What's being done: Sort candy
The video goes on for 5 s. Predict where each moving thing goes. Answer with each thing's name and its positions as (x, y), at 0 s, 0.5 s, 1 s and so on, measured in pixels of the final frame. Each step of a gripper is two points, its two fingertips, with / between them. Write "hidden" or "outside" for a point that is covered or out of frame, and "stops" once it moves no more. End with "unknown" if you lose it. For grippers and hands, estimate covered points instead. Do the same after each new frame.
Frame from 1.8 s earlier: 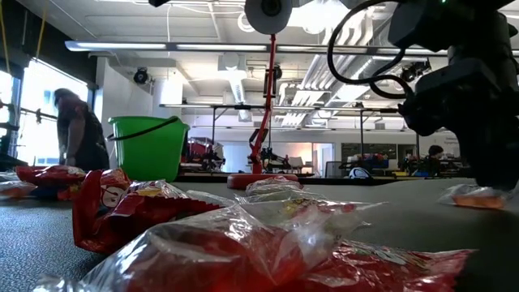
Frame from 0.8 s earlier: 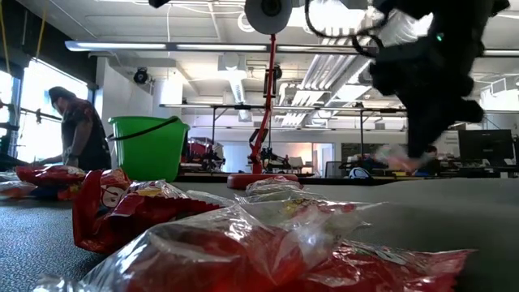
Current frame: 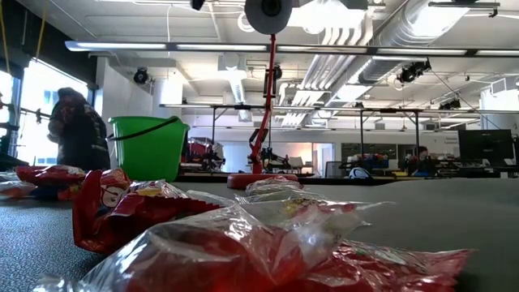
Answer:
orange candy in clear wrapper: hidden hidden hidden hidden hidden hidden (185, 24) (146, 53) (139, 85) hidden hidden
left gripper: outside outside outside outside outside outside (189, 20)/(191, 18) (151, 51)/(153, 49) (144, 83)/(147, 82) (158, 80)/(162, 76) (176, 67)/(179, 59)
right gripper: outside outside outside outside outside outside (286, 11)/(298, 21) (288, 23)/(301, 34) (289, 30)/(304, 40) (295, 59)/(312, 67) (302, 93)/(321, 100)

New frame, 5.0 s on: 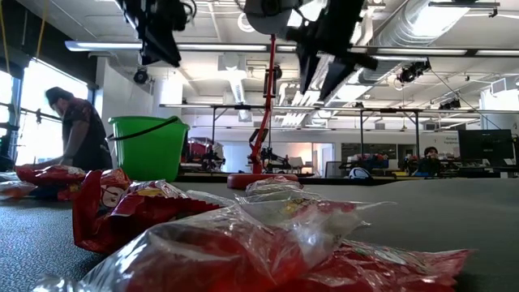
small red candy packet: (272, 185) (272, 185) (272, 185) (271, 184) (270, 183) (252, 153) (229, 71) (226, 18) (231, 12) (230, 8) (236, 7)
left gripper: (176, 67)/(179, 59) (171, 28)/(174, 19) (161, 12)/(163, 2) (159, 10)/(162, 3) (158, 8)/(161, 4) (157, 15)/(159, 7) (170, 17)/(173, 8) (195, 8)/(198, 3) (210, 3)/(213, 1) (215, 7)/(218, 2) (214, 5)/(217, 1)
right gripper: (302, 93)/(321, 100) (277, 155)/(302, 160) (257, 178)/(285, 181) (259, 179)/(282, 180) (260, 181)/(279, 179) (246, 152)/(255, 149) (224, 68)/(229, 68) (219, 15)/(223, 16) (224, 9)/(228, 10) (227, 2)/(231, 4) (232, 2)/(236, 4)

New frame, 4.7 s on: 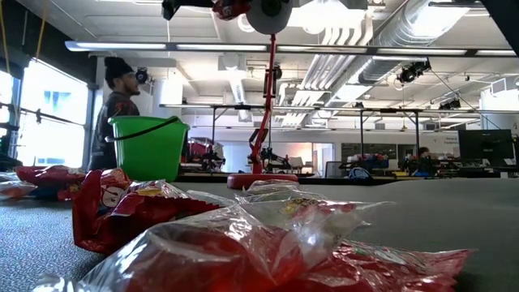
right gripper: (229, 2)/(233, 4) (234, 2)/(238, 3) outside outside outside outside (235, 2)/(239, 4) (252, 3)/(260, 7) (270, 5)/(282, 10) (284, 6)/(298, 12) outside

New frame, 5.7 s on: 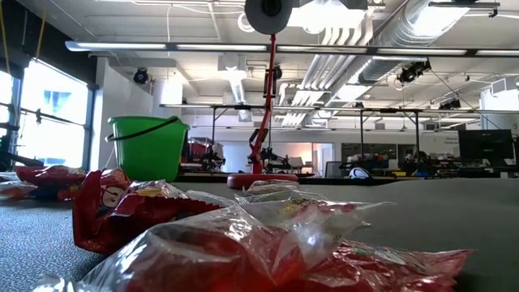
flat red candy packet: (373, 269) (373, 269) (373, 269) (373, 269) (373, 269) (373, 269) (373, 269) (373, 269) (366, 270) (352, 258) (347, 227)
clear bag of red candy: (221, 251) (221, 251) (221, 251) (221, 251) (221, 251) (221, 251) (221, 251) (221, 251) (204, 253) (179, 257) (175, 263)
right gripper: outside outside outside (298, 12)/(318, 38) (281, 30)/(309, 73) (276, 41)/(315, 88) (250, 66)/(305, 123) (248, 97)/(316, 152) (246, 168)/(334, 196) (230, 220)/(324, 226) (288, 217)/(343, 214)

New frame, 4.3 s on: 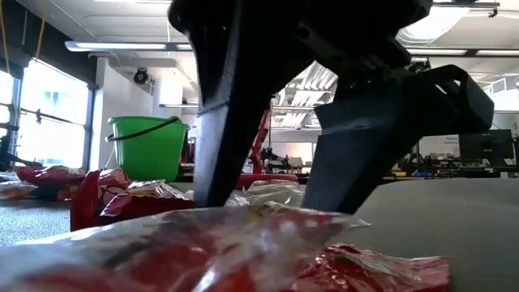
flat red candy packet: (354, 271) (349, 239) (346, 218) (346, 215) (356, 221) (373, 226) (378, 229) (383, 229) (382, 227) (308, 161) (251, 35)
clear bag of red candy: (180, 255) (176, 261) (174, 264) stops
right gripper: (207, 221)/(316, 230) (265, 218)/(335, 219) (308, 215)/(343, 210) (324, 211)/(340, 207) (312, 193)/(351, 193) (341, 178)/(386, 185) (383, 222)/(421, 221) (395, 239)/(422, 235) (397, 235)/(414, 231) (322, 163)/(333, 160) (255, 32)/(263, 32)

